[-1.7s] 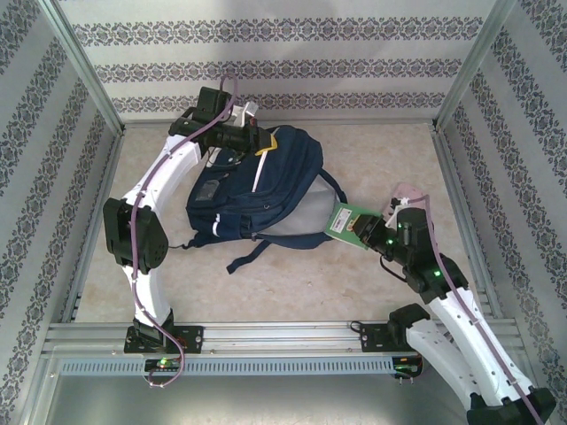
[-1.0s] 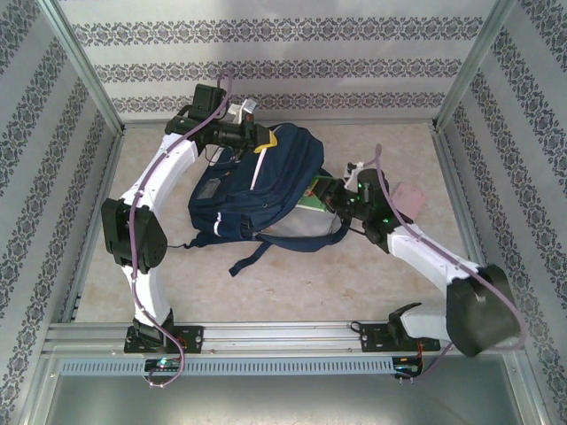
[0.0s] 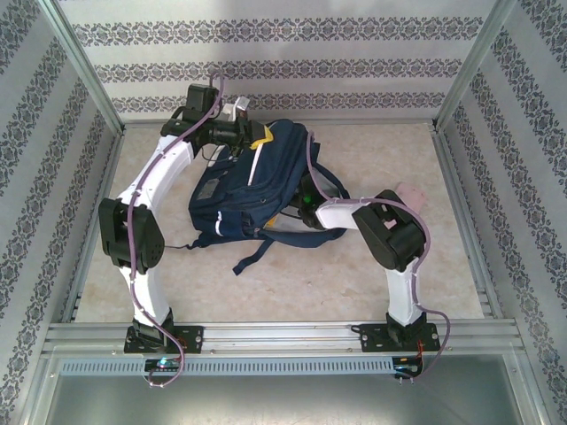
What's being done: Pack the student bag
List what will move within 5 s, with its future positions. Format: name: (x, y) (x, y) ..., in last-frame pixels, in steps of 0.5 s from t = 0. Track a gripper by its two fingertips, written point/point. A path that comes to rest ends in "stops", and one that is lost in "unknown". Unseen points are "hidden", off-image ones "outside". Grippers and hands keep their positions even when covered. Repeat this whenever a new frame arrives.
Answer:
navy blue backpack: (263, 188) (256, 185) (254, 186) (256, 194) (256, 197) (256, 197) (256, 197) (256, 197) (256, 198) (252, 194) (251, 190)
pink pencil case: (400, 213) (400, 213) (400, 213) (400, 213) (400, 213) (401, 214) (401, 214) (398, 215) (377, 197) (332, 204) (301, 200)
robot's left gripper: (271, 138)/(271, 138) (259, 136)/(259, 136) (256, 141)/(257, 141) (270, 162)/(270, 162) (273, 167)/(273, 166) (273, 166)/(273, 166) (272, 165)/(272, 165) (271, 165)/(271, 165) (274, 171)/(275, 171) (268, 154)/(269, 154) (261, 146)/(262, 145)
robot's right gripper: (246, 177)/(257, 189) (264, 187)/(285, 197) (294, 186)/(319, 195) (350, 179)/(379, 195) (383, 187)/(411, 197) (388, 206)/(416, 219) (387, 208)/(413, 223) (383, 210)/(406, 226) (364, 194)/(389, 207) (320, 205)/(346, 210) (289, 201)/(310, 205)

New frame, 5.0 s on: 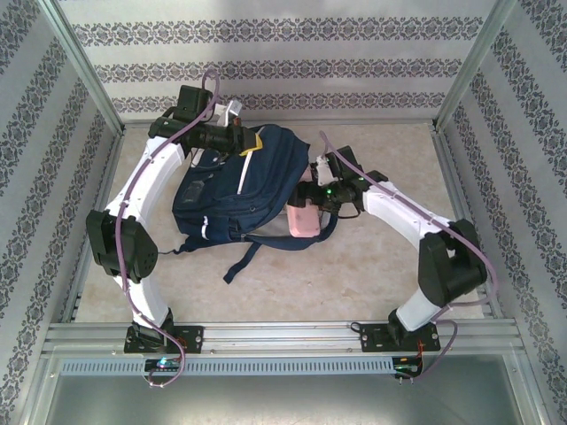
navy blue backpack: (251, 190) (255, 190) (256, 189) (256, 189) (258, 192) (260, 197) (263, 202) (271, 196) (274, 192) stops
pink pencil case: (301, 200) hidden hidden (283, 193) hidden hidden hidden hidden hidden hidden hidden
robot's left gripper: (261, 146)/(261, 146) (262, 145)/(263, 145) (262, 144)/(262, 143) (260, 143)/(260, 143) (260, 144)/(260, 143) (280, 156)/(280, 156) (306, 172)/(307, 172) (307, 159)/(307, 158) (302, 157)/(302, 157) stops
robot's right gripper: (289, 201)/(311, 206) (262, 182)/(283, 192) (254, 173)/(273, 185) (267, 179)/(287, 188) (286, 190)/(305, 196) (329, 190)/(344, 195) (310, 227)/(317, 226) (267, 256)/(283, 251) (273, 247)/(287, 244) (297, 235)/(308, 235) (291, 239)/(303, 237)

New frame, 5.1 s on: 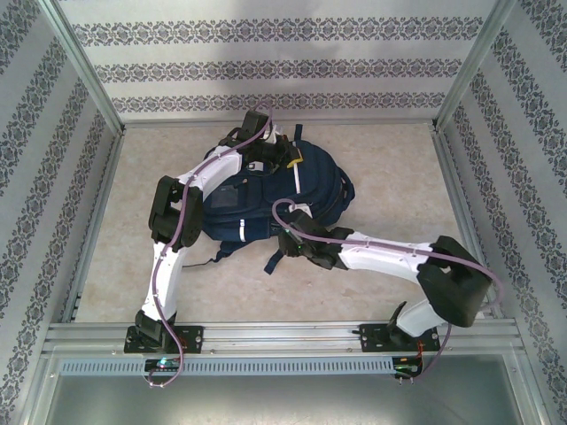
navy blue backpack: (274, 191) (274, 191) (268, 187) (268, 186) (268, 186) (268, 186) (267, 186) (266, 185) (265, 185) (262, 186) (260, 187)
robot's left gripper: (300, 160)/(300, 159) (300, 160)/(300, 159) (274, 160)/(285, 149) (228, 211)/(239, 195) (235, 234)/(243, 216) (241, 232)/(246, 222) (241, 224)/(242, 223) (241, 223)/(241, 223) (239, 223)/(240, 222) (231, 220)/(232, 220) (230, 219)/(230, 218)
robot's right gripper: (284, 240)/(296, 238) (278, 241)/(289, 239) (280, 238)/(281, 237) (273, 235)/(275, 235) (268, 235)/(269, 235) (267, 237)/(269, 237) (271, 240)/(272, 240) (277, 241)/(278, 241) (279, 241)/(282, 240) (278, 248)/(286, 246) (265, 250)/(273, 249)

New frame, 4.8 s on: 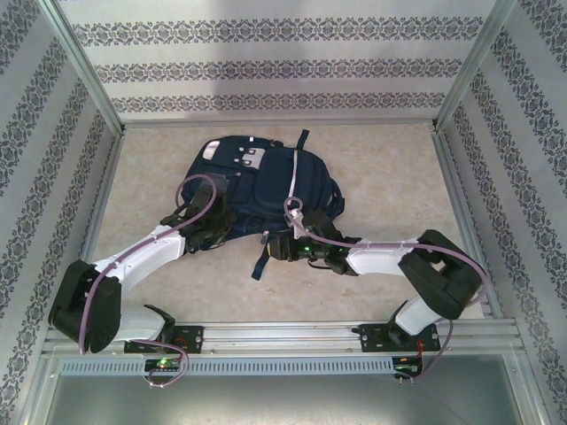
robot's right gripper: (269, 247)/(277, 246) (269, 243)/(279, 242) (266, 242)/(277, 242) (260, 240)/(273, 242) (270, 233)/(275, 234) (292, 219)/(297, 221) (261, 236)/(275, 233) (267, 242)/(279, 239) (265, 244)/(275, 243) (263, 235)/(266, 235) (270, 234)/(271, 234)

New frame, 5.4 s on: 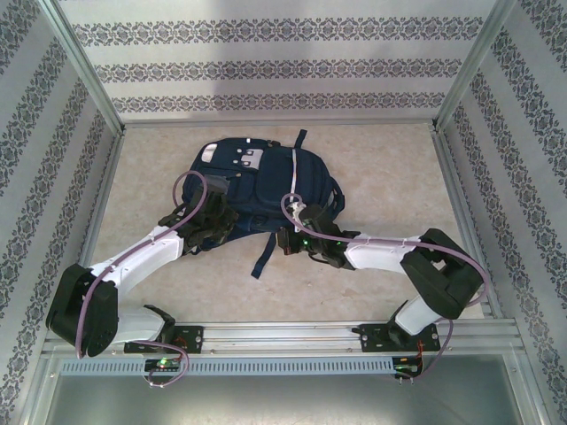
navy blue backpack: (261, 188) (261, 188) (261, 188) (266, 186) (274, 182) (272, 182) stops
robot's left gripper: (234, 219)/(234, 218) (233, 220)/(233, 219) (234, 220)/(234, 220) (228, 208)/(230, 206) (218, 218)/(228, 203) (226, 230)/(233, 216) (232, 226)/(234, 221) (235, 220)/(236, 219) (234, 219)/(234, 218) (232, 217)/(232, 217) (221, 210)/(224, 205)
robot's right gripper: (279, 237)/(279, 237) (300, 236)/(301, 236) (322, 225)/(323, 225) (307, 238)/(308, 238) (264, 245)/(265, 245) (254, 243)/(255, 243) (253, 243)/(254, 243) (257, 244)/(258, 244) (268, 246)/(269, 246) (288, 244)/(289, 244) (285, 242)/(286, 242)

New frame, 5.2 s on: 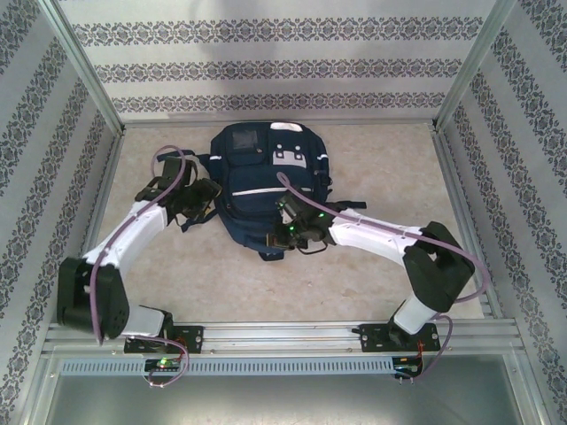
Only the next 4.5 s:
robot's left gripper: (209, 207)/(218, 193) (207, 229)/(216, 212) (217, 232)/(225, 216) (223, 223)/(224, 222) (222, 221)/(223, 220) (220, 219)/(221, 218) (209, 218)/(214, 208) (227, 228)/(239, 213) (242, 232)/(251, 222) (247, 226)/(248, 226)
robot's right gripper: (270, 244)/(271, 244) (242, 241)/(243, 241) (237, 241)/(238, 242) (241, 241)/(242, 242) (256, 244)/(257, 244) (278, 240)/(279, 240) (275, 238)/(276, 238) (268, 242)/(269, 242) (268, 242)/(269, 242) (277, 241)/(278, 241)

